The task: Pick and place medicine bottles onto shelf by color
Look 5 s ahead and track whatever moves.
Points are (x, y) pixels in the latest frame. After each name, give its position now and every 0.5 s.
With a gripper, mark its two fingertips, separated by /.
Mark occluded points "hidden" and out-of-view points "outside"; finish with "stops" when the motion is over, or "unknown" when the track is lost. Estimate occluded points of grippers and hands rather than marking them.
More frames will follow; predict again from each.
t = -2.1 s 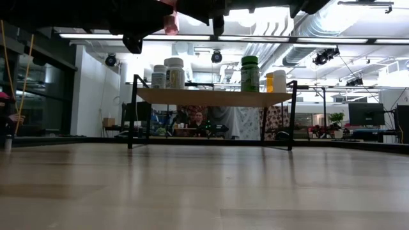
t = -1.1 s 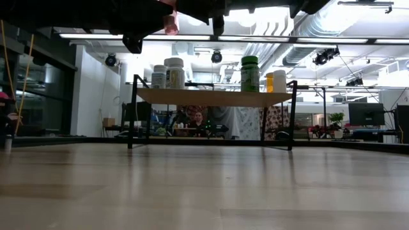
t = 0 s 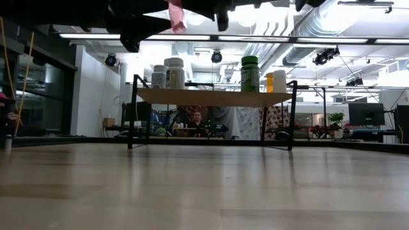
translucent pink pill bottle: (177, 14) (190, 35) (204, 59) (204, 74) (205, 78) stops
robot's left gripper: (172, 23)/(168, 7) (160, 17)/(154, 0) stops
robot's right gripper: outside/(174, 0) (186, 14)/(190, 19) (202, 47)/(208, 50) (199, 60)/(206, 61) (200, 68)/(207, 70) (200, 70)/(207, 72) (200, 71)/(207, 72) (199, 71)/(209, 73) (198, 68)/(210, 69) (193, 63)/(205, 62) (223, 78)/(225, 87)

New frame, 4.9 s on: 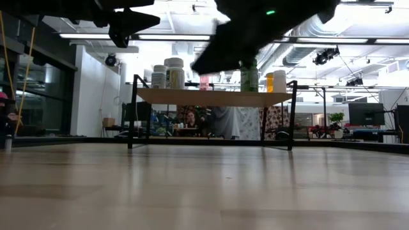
robot's right gripper: (195, 70)/(201, 75) outside outside outside outside outside outside outside outside outside outside

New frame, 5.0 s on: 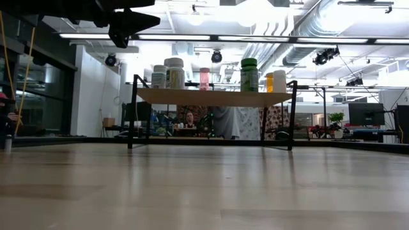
robot's right gripper: outside outside (233, 28)/(240, 30) (231, 58)/(238, 59) (230, 63)/(237, 65) stops

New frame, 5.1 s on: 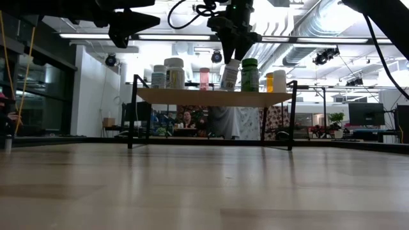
robot's left gripper: (159, 20)/(154, 3) (159, 20)/(154, 3) (159, 20)/(154, 3) (159, 20)/(154, 3) (159, 20)/(154, 3) (159, 20)/(154, 3) (160, 16)/outside (160, 13)/outside (151, 35)/(149, 28) (129, 35)/(129, 35) (112, 16)/(112, 16)
robot's right gripper: (229, 64)/(237, 65) (230, 64)/(238, 66) (230, 67)/(239, 69) (228, 67)/(239, 69) (229, 59)/(239, 61) (233, 19)/(240, 25) (250, 6)/(251, 24) (263, 19)/(261, 38) (262, 17)/(261, 36) (262, 17)/(261, 36) (265, 11)/(262, 31)

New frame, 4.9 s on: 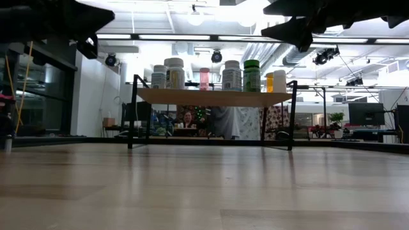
robot's left gripper: (116, 17)/(116, 17) (99, 16)/(99, 16) (102, 30)/(102, 30) (109, 63)/(109, 63) stops
robot's right gripper: (263, 14)/(261, 33) (267, 9)/(264, 29) (267, 9)/(264, 29) (276, 13)/(272, 33) (292, 33)/(291, 35) (305, 45)/(305, 45) (311, 44)/(311, 44) (321, 43)/(321, 43) (316, 59)/(316, 59) stops

